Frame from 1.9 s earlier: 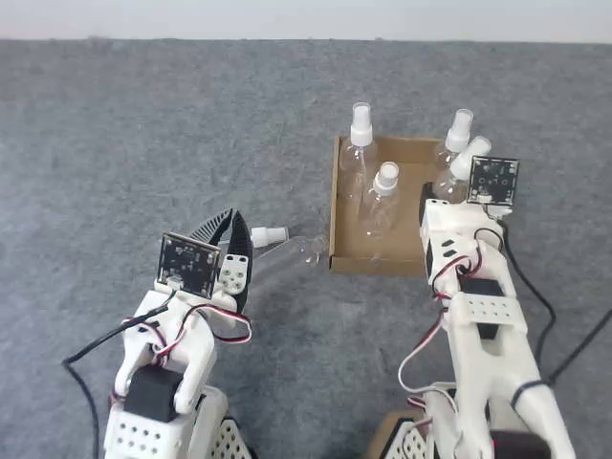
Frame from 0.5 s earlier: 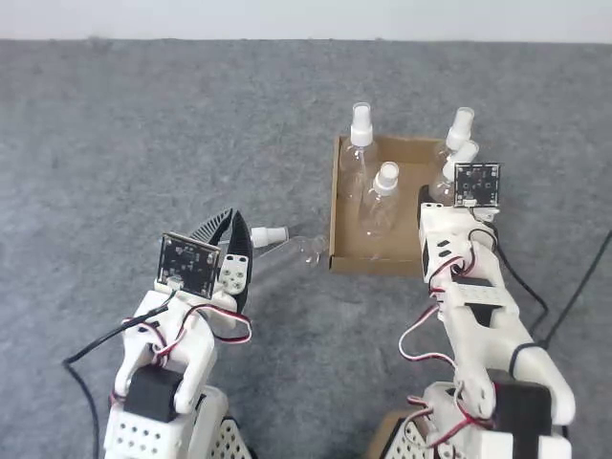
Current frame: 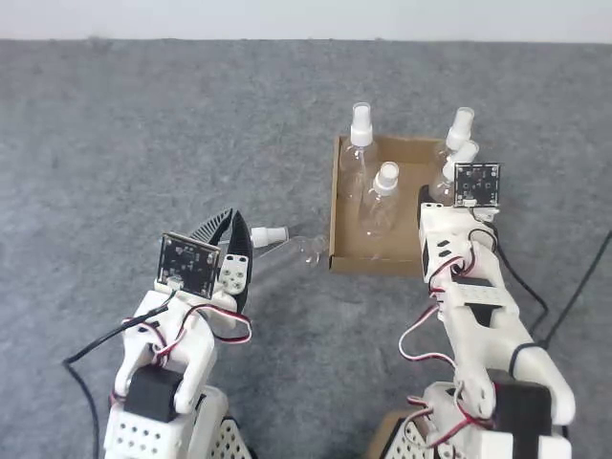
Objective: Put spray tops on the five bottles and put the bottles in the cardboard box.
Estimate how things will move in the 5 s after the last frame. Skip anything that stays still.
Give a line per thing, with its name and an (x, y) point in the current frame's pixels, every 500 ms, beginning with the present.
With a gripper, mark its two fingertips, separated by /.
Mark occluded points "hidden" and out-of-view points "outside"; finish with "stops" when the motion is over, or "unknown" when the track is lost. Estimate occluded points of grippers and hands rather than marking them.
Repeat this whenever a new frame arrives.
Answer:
clear bottle with white spray top: (448, 187) (448, 187) (452, 186) (458, 195) (456, 203) (446, 205) stops
left gripper: (232, 208)/(237, 210) (232, 208)/(237, 210) (232, 208)/(237, 210) (232, 208)/(237, 210) (232, 208)/(237, 210) (232, 208)/(237, 210) (222, 207)/(226, 209) (181, 200)/(187, 202) (125, 210)/(132, 210) (67, 223)/(75, 223) (56, 225)/(63, 225)
right gripper: (425, 186)/(468, 187) (425, 186)/(469, 187) (427, 184)/(484, 186) (431, 183)/(494, 188) (435, 180)/(502, 185) (434, 171)/(506, 178) (444, 155)/(518, 161) (382, 196)/(455, 178) (322, 237)/(387, 219) (267, 275)/(323, 263) (258, 274)/(306, 276)

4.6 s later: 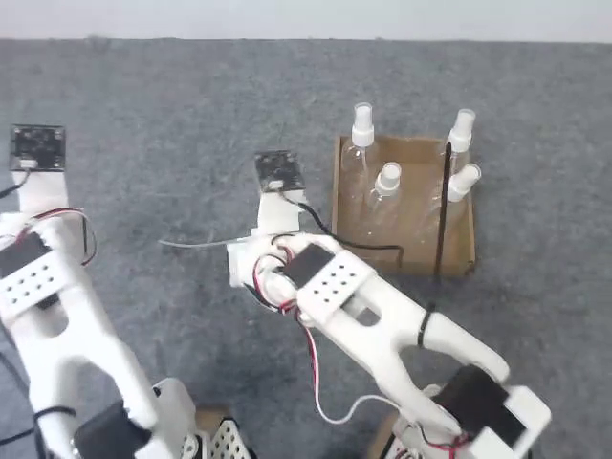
clear plastic bottle body: hidden hidden hidden hidden hidden hidden hidden (356, 221) (472, 206) (564, 244) (565, 268)
left gripper: (55, 226)/(63, 226) (56, 225)/(64, 225) (56, 225)/(64, 225) (55, 226)/(62, 226) (52, 227)/(60, 227) (51, 231)/(65, 231) (60, 233)/(88, 233) (115, 226)/(148, 232) (195, 219)/(225, 233) (236, 210)/(261, 226) (229, 205)/(247, 215)
right gripper: (256, 283)/(310, 272) (258, 272)/(305, 278) (260, 260)/(300, 284) (257, 273)/(296, 282) (254, 290)/(292, 279) (254, 305)/(286, 277) (274, 291)/(298, 257) (347, 243)/(378, 210) (458, 230)/(495, 203) (552, 269)/(589, 246) (549, 284)/(587, 268)

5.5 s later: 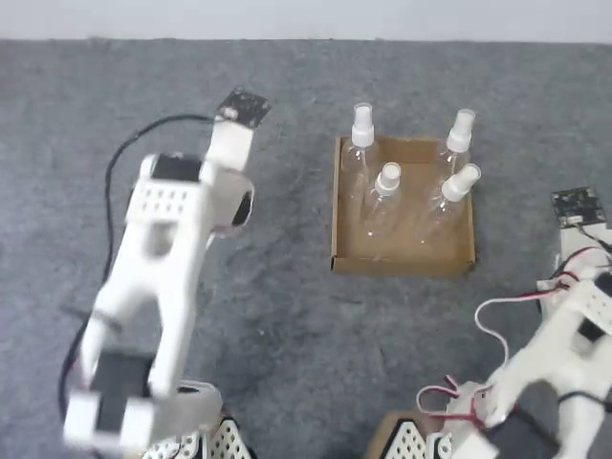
clear plastic bottle body: (566, 292) (549, 308) (549, 298) hidden hidden hidden hidden (260, 285) (257, 284) (244, 289) (241, 291)
white spray top with tube: hidden hidden hidden hidden hidden hidden hidden (143, 184) (141, 169) (149, 154) (180, 168)
left gripper: (221, 200)/(232, 205) (204, 251)/(215, 254) (205, 254)/(216, 258) (204, 246)/(216, 250) (204, 238)/(216, 242) (204, 229)/(216, 233) (167, 189)/(189, 189) (131, 149)/(163, 144) (111, 120)/(149, 113) (118, 100)/(156, 93) (154, 117)/(188, 111)
right gripper: (547, 299)/(584, 291) (530, 306)/(567, 299) (526, 275)/(562, 265) (528, 269)/(564, 261) (530, 263)/(567, 257) (532, 256)/(569, 252) (411, 271)/(445, 253) (289, 285)/(320, 254) (236, 287)/(268, 250) (221, 292)/(254, 249) (218, 294)/(251, 250)

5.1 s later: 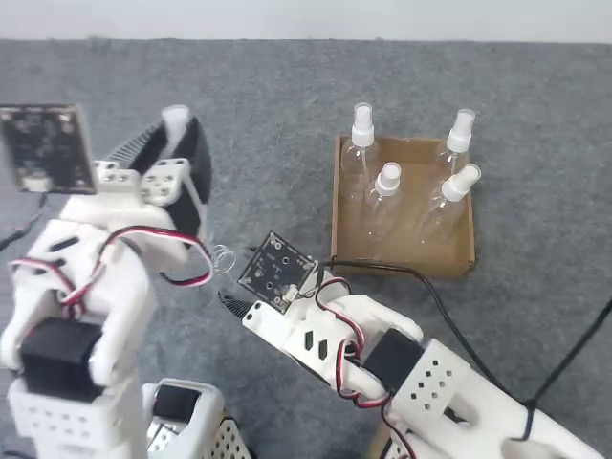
clear plastic bottle body: (241, 291) (262, 243) (272, 235) (291, 189) (269, 159) (276, 192) (295, 207) (387, 221) (403, 231) (399, 232) (398, 231)
white spray top with tube: (187, 172) (228, 191) (267, 199) (282, 143) (255, 103) (265, 145) (290, 170) (392, 190) (410, 202) (406, 207) (404, 208)
left gripper: (163, 122)/(196, 117) (203, 148)/(235, 145) (208, 153)/(249, 154) (184, 176)/(229, 183) (230, 212)/(294, 235) (243, 208)/(305, 243) (246, 209)/(308, 249) (241, 214)/(302, 236) stops
right gripper: (218, 294)/(251, 250) (232, 244)/(276, 209) (243, 232)/(291, 205) (259, 179)/(312, 158) (236, 149)/(289, 130) (245, 189)/(295, 167) (256, 194)/(310, 173) (361, 208)/(413, 191) (378, 214)/(425, 205) (374, 214)/(421, 206) (373, 214)/(419, 206)

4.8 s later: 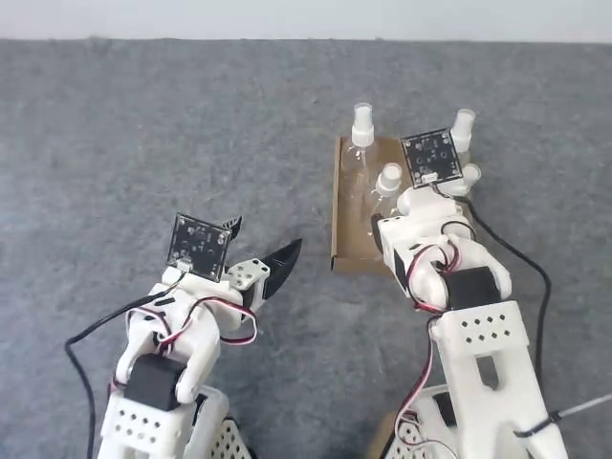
white spray top with tube: (404, 208) (403, 206) (402, 208) (401, 212) (401, 213) (398, 219) hidden hidden hidden hidden hidden
right gripper: (374, 215)/(420, 207) (372, 212)/(418, 204) (372, 214)/(417, 206) (371, 217)/(416, 210) (371, 220)/(416, 211) (368, 224)/(413, 214) (373, 225)/(430, 213) (368, 227)/(431, 211) (366, 212)/(433, 196) (369, 184)/(442, 173) (377, 172)/(454, 159)

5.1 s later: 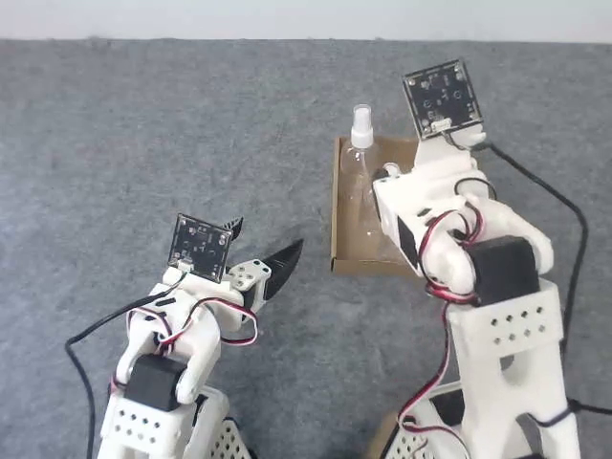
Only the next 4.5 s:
left gripper: (243, 217)/(304, 239) (180, 224)/(245, 228) (129, 270)/(184, 262) (153, 279)/(170, 277) (161, 295)/(167, 296) (161, 295)/(167, 296) (161, 295)/(167, 296) (161, 295)/(167, 296) (160, 292)/(167, 293) (160, 281)/(166, 282)
right gripper: (379, 170)/(457, 157) (403, 247)/(475, 220) (413, 296)/(469, 282) (479, 298)/(499, 300) (497, 325)/(504, 326) stops

